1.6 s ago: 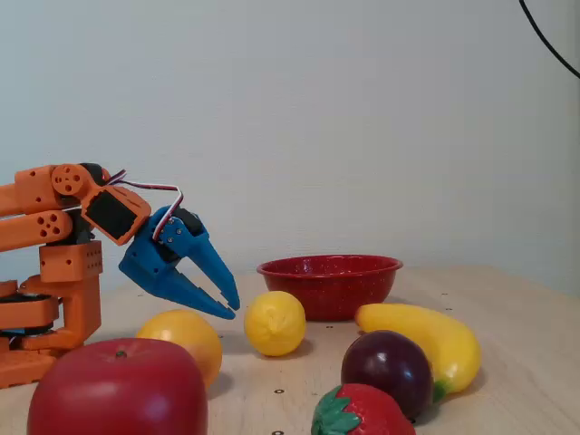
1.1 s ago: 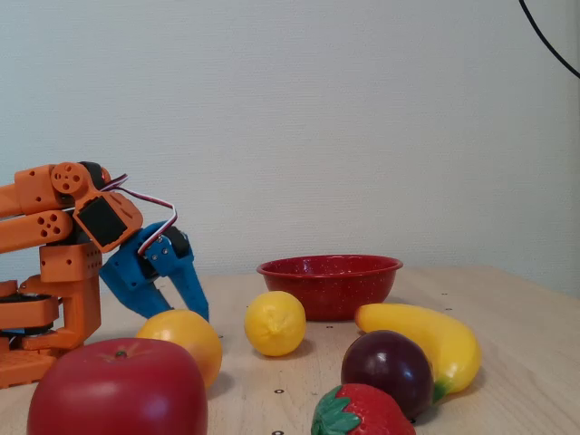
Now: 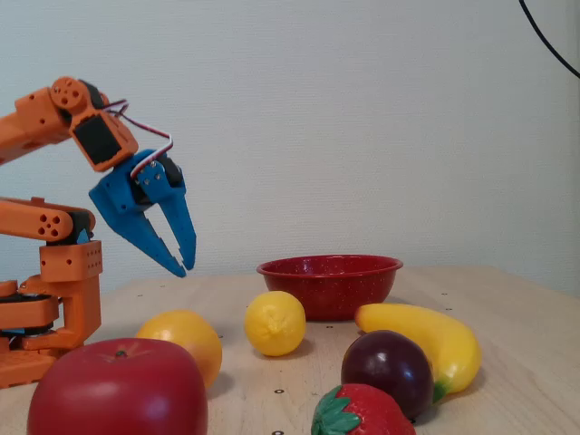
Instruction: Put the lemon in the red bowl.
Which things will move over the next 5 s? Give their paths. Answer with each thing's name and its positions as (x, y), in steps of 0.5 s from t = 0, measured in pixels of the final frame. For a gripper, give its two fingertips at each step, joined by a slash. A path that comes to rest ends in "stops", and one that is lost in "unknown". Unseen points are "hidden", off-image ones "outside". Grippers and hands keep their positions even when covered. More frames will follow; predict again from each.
blue robot gripper: (183, 275)/(190, 269) (191, 286)/(235, 266) (198, 297)/(280, 263) (206, 307)/(324, 259) (225, 330)/(347, 281) (233, 341)/(356, 292) (239, 355)/(359, 308) (242, 355)/(353, 319) (245, 354)/(347, 330) stops

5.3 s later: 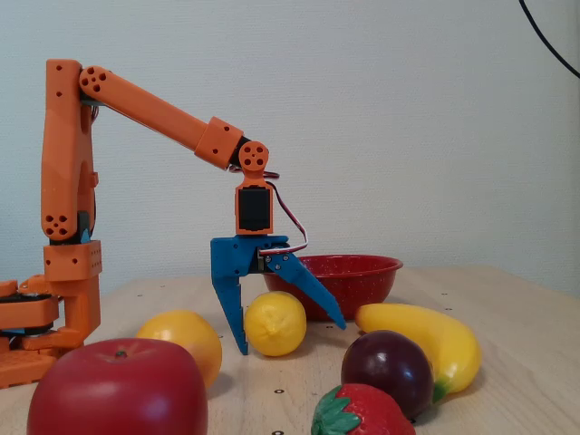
yellow lemon: (275, 324) (277, 324) (279, 278) (281, 232) (288, 203) (322, 241) (355, 280) (335, 283) (314, 285) (313, 285) (308, 285)
blue robot gripper: (246, 353)/(344, 328) (248, 350)/(326, 338) (253, 305)/(324, 287) (257, 259)/(322, 235) (265, 228)/(323, 198) (285, 252)/(335, 217) (305, 276)/(346, 236) (286, 249)/(310, 225) (266, 221)/(274, 214) (238, 283)/(245, 274) (255, 287)/(258, 277)

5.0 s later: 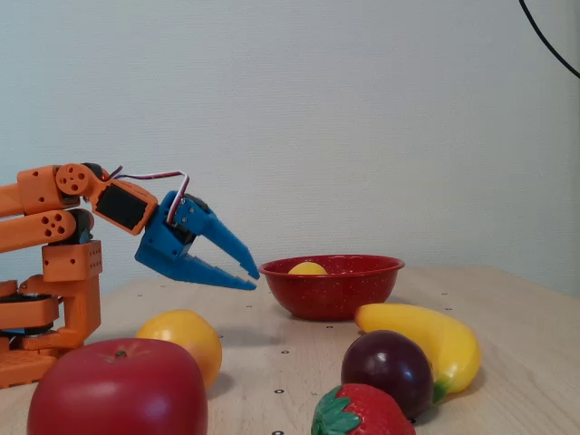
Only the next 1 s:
blue robot gripper: (255, 287)/(258, 277) (238, 310)/(242, 301) (235, 314)/(239, 305)

